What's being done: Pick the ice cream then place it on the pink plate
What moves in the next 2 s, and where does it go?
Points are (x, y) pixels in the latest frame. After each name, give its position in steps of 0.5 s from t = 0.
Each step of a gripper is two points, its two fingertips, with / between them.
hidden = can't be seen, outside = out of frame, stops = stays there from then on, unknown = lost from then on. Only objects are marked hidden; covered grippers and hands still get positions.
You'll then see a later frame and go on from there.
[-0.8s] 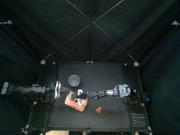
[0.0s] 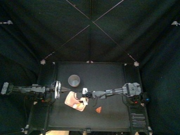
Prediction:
right gripper: (78, 92)/(78, 101) (92, 86)/(92, 94) (105, 85)/(105, 93) (109, 85)/(109, 93) (109, 85)/(109, 93)

